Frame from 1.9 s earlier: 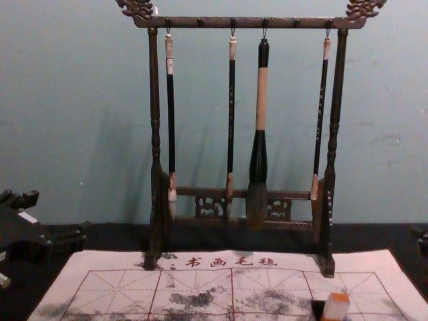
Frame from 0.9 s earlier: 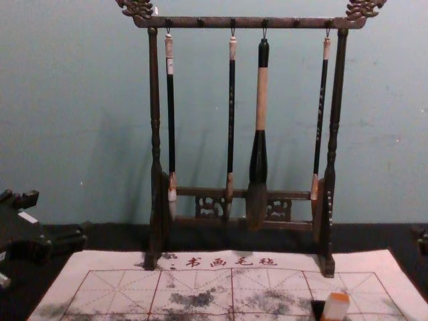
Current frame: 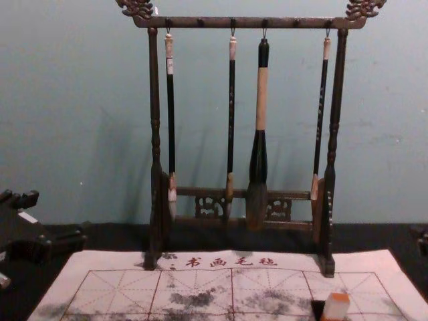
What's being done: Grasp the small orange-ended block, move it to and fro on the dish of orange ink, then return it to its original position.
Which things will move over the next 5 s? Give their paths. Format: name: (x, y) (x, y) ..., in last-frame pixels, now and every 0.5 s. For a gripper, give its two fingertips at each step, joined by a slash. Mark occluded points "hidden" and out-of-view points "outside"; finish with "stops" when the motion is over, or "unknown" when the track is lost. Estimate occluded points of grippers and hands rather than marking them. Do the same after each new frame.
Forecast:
small orange-ended block: (334, 313) (334, 313) (334, 313) (334, 313) (334, 313) (334, 313) (334, 313) (334, 313) (334, 313) (335, 312) (326, 297)
robot's right gripper: (416, 228)/outside (396, 234)/outside (365, 279)/(384, 229) (343, 318)/(349, 257) outside/(333, 269) outside/(323, 265) outside/(323, 273) outside/(323, 272) (320, 317)/(321, 282) (324, 303)/(324, 294) (322, 287)/(323, 278)

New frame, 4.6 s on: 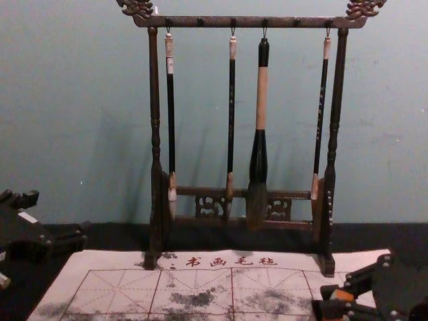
small orange-ended block: (336, 312) (324, 293) (312, 274) (300, 255) (260, 290) (242, 303) (238, 309) (244, 312) (255, 316) (254, 319) (244, 319)
robot's right gripper: (324, 303)/(324, 294) (322, 278)/(323, 269) (331, 245)/(332, 237) (293, 235)/(295, 228) (251, 270)/(252, 262) (230, 288)/(230, 280) (224, 299)/(224, 290) (229, 305)/(229, 296) (240, 313)/(239, 304) outside outside

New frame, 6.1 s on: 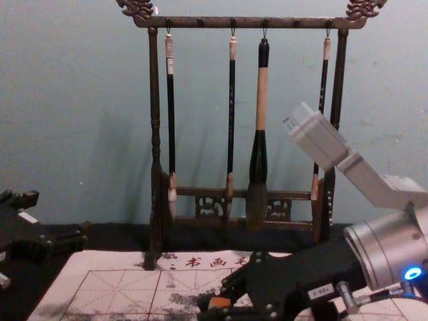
small orange-ended block: (219, 316) (230, 315) (242, 314) (252, 316) (259, 318) (248, 318) (237, 319) (231, 318) (232, 316) (234, 314) (245, 315)
robot's right gripper: (202, 318)/(202, 309) (215, 312)/(215, 303) (225, 311)/(225, 302) (235, 313)/(235, 304) (243, 319)/(242, 309) outside outside outside/(204, 312) (207, 314)/(206, 304) (217, 310)/(217, 301) (229, 312)/(228, 303)

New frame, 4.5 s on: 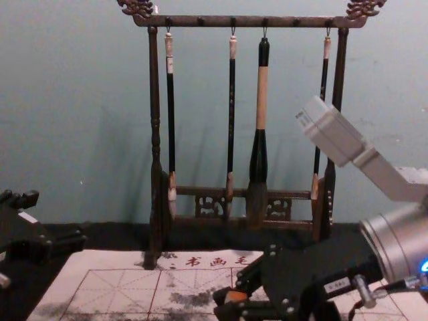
small orange-ended block: (234, 314) (245, 315) (255, 318) (260, 319) (249, 320) (240, 319) (235, 316) (231, 314) (236, 313) (241, 310) (242, 304)
robot's right gripper: (217, 310)/(217, 301) (229, 312)/(228, 303) (239, 320)/(238, 310) outside/(241, 316) outside outside/(212, 320) (204, 319)/(204, 309) (206, 309)/(206, 299) (221, 310)/(220, 301) (225, 311)/(225, 301) (228, 294)/(228, 284)

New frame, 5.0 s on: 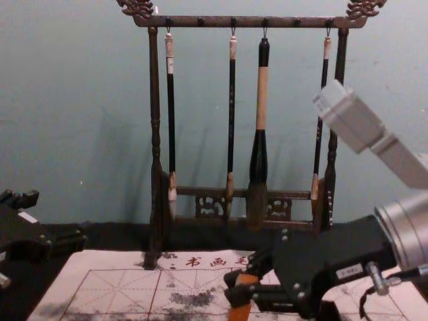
small orange-ended block: (242, 304) (261, 268) (314, 263) (326, 273) (337, 282) (332, 292) (328, 306) (330, 308) (332, 310) stops
robot's right gripper: (228, 294)/(228, 284) (249, 255)/(249, 246) (303, 248)/(303, 238) (328, 260)/(327, 250) (327, 266)/(327, 258) (321, 275)/(321, 266) (315, 294)/(315, 285) (314, 296)/(314, 287) (311, 303)/(312, 281) (310, 318)/(313, 270) (317, 224)/(345, 184)

